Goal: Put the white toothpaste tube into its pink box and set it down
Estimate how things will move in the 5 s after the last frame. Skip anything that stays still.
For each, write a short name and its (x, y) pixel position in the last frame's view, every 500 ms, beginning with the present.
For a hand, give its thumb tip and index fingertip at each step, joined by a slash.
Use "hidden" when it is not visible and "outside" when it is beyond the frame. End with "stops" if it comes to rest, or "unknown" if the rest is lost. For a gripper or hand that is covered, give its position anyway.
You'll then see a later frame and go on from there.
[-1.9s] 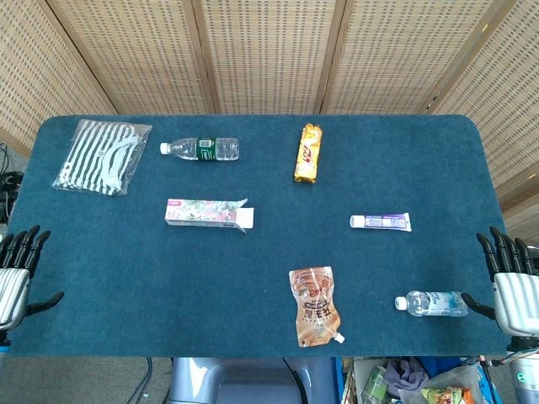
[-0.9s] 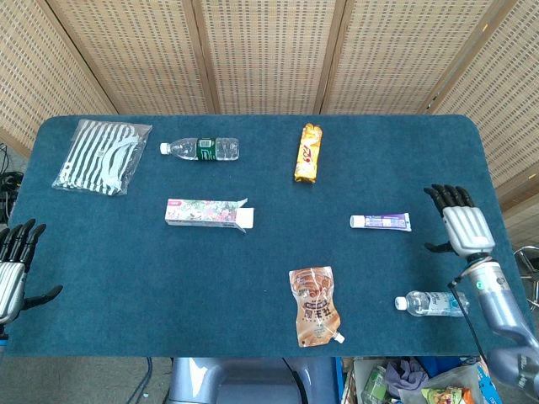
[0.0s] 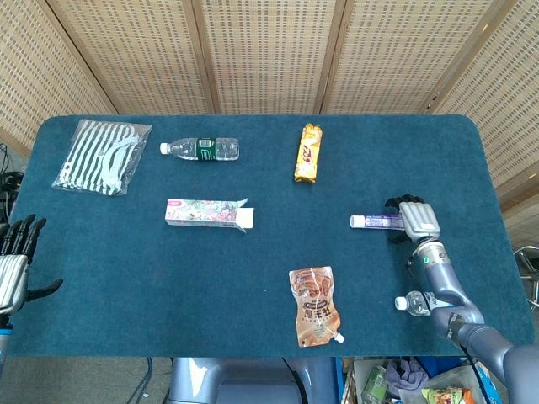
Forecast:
white and purple toothpaste tube: (381, 222) (381, 222) (381, 221) (383, 221) (389, 227) (398, 231) (405, 232) (412, 231) (415, 230) (416, 228) (412, 224)
pink floral toothpaste box: (208, 213) (208, 213) (208, 213) (208, 213) (208, 213) (208, 213) (208, 213) (208, 217) (227, 220) (256, 217) (286, 208)
left robot hand: (62, 280)/(45, 220) (61, 279)/(44, 219) (64, 277)/(47, 216) (72, 266)/(60, 205) (104, 243)/(109, 186) (159, 233)/(176, 183) (197, 232)/(217, 186) (211, 232)/(227, 197) (230, 236)/(246, 203) (256, 234)/(276, 200) (285, 226)/(309, 193)
right robot hand: (390, 240)/(386, 205) (384, 234)/(381, 207) (386, 231)/(384, 211) (389, 230)/(386, 211) (396, 236)/(392, 216) (402, 241)/(399, 221) (409, 240)/(407, 221) (415, 240)/(414, 221) (419, 239)/(417, 220) (421, 238)/(418, 218) (417, 233)/(414, 213)

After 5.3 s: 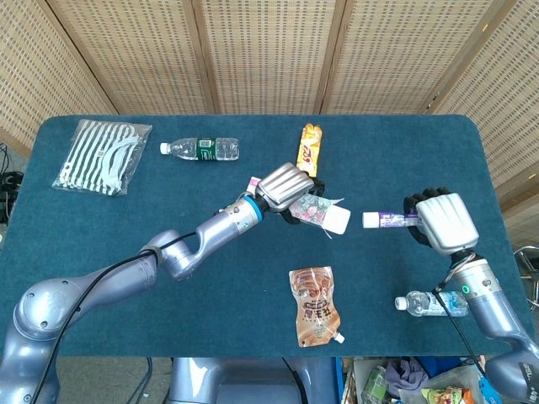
white and purple toothpaste tube: (405, 220) (393, 218) (383, 219) (372, 218) (360, 216) hidden hidden hidden hidden (324, 187) (307, 189)
pink floral toothpaste box: (298, 205) (308, 206) (313, 208) (318, 209) (324, 211) (330, 213) (335, 213) (339, 204) (337, 192) (326, 184) (309, 184)
left robot hand: (299, 222)/(323, 189) (309, 224)/(333, 189) (315, 225)/(339, 190) (319, 226)/(342, 189) (327, 229)/(347, 191) (335, 229)/(350, 190) (342, 228)/(350, 188) (346, 219)/(347, 178) (342, 207)/(336, 164) (329, 198)/(319, 153) (312, 199)/(303, 152)
right robot hand: (410, 229)/(407, 209) (398, 228)/(394, 207) (389, 228)/(384, 207) (382, 227)/(375, 206) (376, 228)/(367, 203) (370, 225)/(361, 197) (367, 217)/(360, 169) (407, 215)/(401, 157) (462, 214)/(453, 152) (495, 217)/(489, 154) (492, 223)/(495, 161)

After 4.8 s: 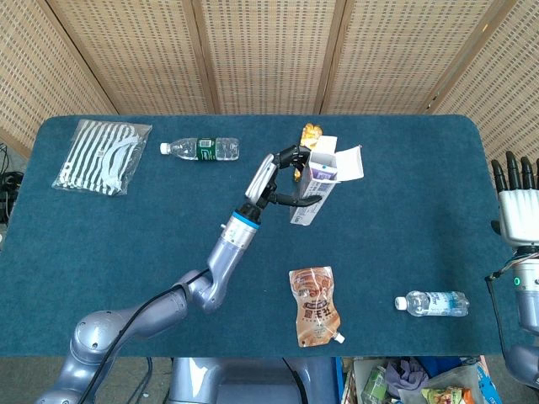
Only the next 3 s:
white and purple toothpaste tube: (316, 187) (293, 191) (271, 207) (271, 218) hidden hidden hidden
pink floral toothpaste box: (318, 183) (296, 185) (275, 203) (276, 217) (313, 234) stops
left robot hand: (321, 198)/(310, 151) (298, 200)/(292, 152) (269, 217)/(280, 167) (254, 227)/(269, 183) (264, 223)/(281, 170) (208, 215)/(218, 159) (152, 222)/(152, 162)
right robot hand: (493, 222)/(494, 161) (492, 224)/(496, 162) (488, 226)/(493, 165) (484, 226)/(488, 167) (482, 225)/(486, 165) (466, 236)/(471, 178) (451, 253)/(456, 195)

